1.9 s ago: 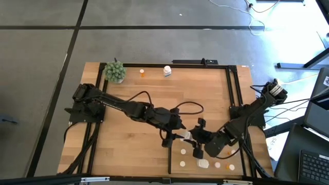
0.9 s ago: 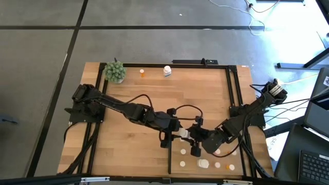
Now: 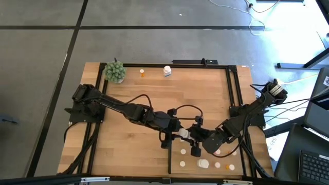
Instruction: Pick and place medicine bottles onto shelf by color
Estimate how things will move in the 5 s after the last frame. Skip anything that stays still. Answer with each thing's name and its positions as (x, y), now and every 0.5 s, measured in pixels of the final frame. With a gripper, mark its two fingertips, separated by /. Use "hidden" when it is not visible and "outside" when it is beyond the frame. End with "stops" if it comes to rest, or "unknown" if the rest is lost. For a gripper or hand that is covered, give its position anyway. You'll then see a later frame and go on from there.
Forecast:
white medicine bottle: (186, 134) (185, 133) (185, 133) (187, 122) (193, 129) (194, 134) (195, 138) (194, 140) (193, 142) stops
robot's left gripper: (185, 129)/(184, 135) (185, 128)/(185, 135) (185, 129)/(184, 135) (187, 119)/(187, 125) (193, 125)/(193, 132) (196, 133)/(196, 138) (195, 134)/(196, 140) (195, 135)/(195, 141) (193, 139)/(193, 144) stops
robot's right gripper: (181, 138)/(182, 131) (181, 140)/(182, 131) (190, 140)/(190, 130) (202, 142)/(202, 131) (210, 142)/(209, 130) (210, 142)/(209, 130) (210, 142)/(209, 130) (210, 142)/(209, 130) (210, 142)/(209, 130) (210, 145)/(209, 133) (209, 145)/(208, 135)

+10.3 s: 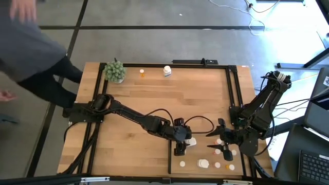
robot's left gripper: (190, 135)/(190, 145) (186, 132)/(186, 142) (174, 125)/(173, 136) (155, 124)/(156, 135) (147, 124)/(150, 135) stops
robot's right gripper: (207, 146)/(206, 136) (207, 146)/(206, 137) (208, 148)/(206, 138) (208, 148)/(206, 138) (207, 149)/(205, 139) (201, 143)/(201, 134) (197, 142)/(195, 133) (193, 143)/(192, 135) (194, 146)/(191, 137) stops

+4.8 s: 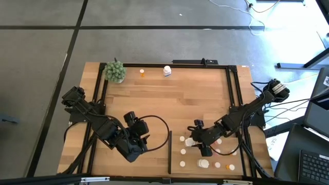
white medicine bottle: (190, 142) (191, 143) (193, 145) (197, 149) (201, 149) (202, 149) (202, 149) (202, 151) (202, 152) stops
robot's right gripper: (192, 146)/(190, 138) (190, 145)/(189, 137) (190, 144)/(190, 137) (196, 152)/(195, 145) (201, 153)/(201, 147) (202, 152)/(202, 145) (203, 152)/(203, 145) (203, 153)/(203, 145) (202, 158)/(202, 149) (203, 156)/(202, 148) (202, 151)/(201, 142)

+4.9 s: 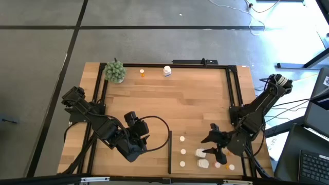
robot's left gripper: (147, 125)/(150, 136) (147, 124)/(150, 135) (148, 122)/(151, 132) (148, 108)/(153, 118) (150, 87)/(156, 95) (160, 68)/(165, 73) (162, 62)/(165, 67) (164, 67)/(167, 72) (163, 66)/(166, 71) (162, 65)/(165, 70) (165, 66)/(167, 72)
robot's right gripper: (202, 152)/(201, 143) (203, 142)/(201, 133) (203, 142)/(202, 132) (202, 140)/(202, 131) (200, 133)/(201, 123) (195, 120)/(198, 112) (192, 107)/(196, 100) stops

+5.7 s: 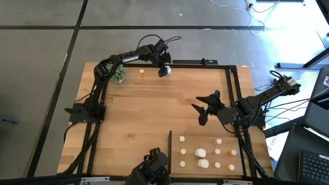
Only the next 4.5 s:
white medicine bottle: (167, 71) (167, 70) (167, 70) (167, 71) (167, 72) (166, 72) (166, 72) (172, 85) (181, 101) (187, 114)
robot's left gripper: (166, 65)/(167, 72) (167, 65)/(168, 72) (166, 64)/(167, 71) (166, 67)/(168, 74) (167, 67)/(168, 72) (166, 69)/(167, 73) (166, 69)/(166, 73) (173, 80)/(173, 85) (182, 96)/(182, 102) (186, 109)/(186, 115)
robot's right gripper: (192, 104)/(196, 98) (192, 102)/(196, 96) (192, 101)/(197, 95) (192, 101)/(197, 95) (192, 101)/(197, 95) (192, 101)/(197, 95) (193, 103)/(197, 96) (197, 102)/(200, 94) (203, 107)/(204, 99) (206, 119)/(205, 111)

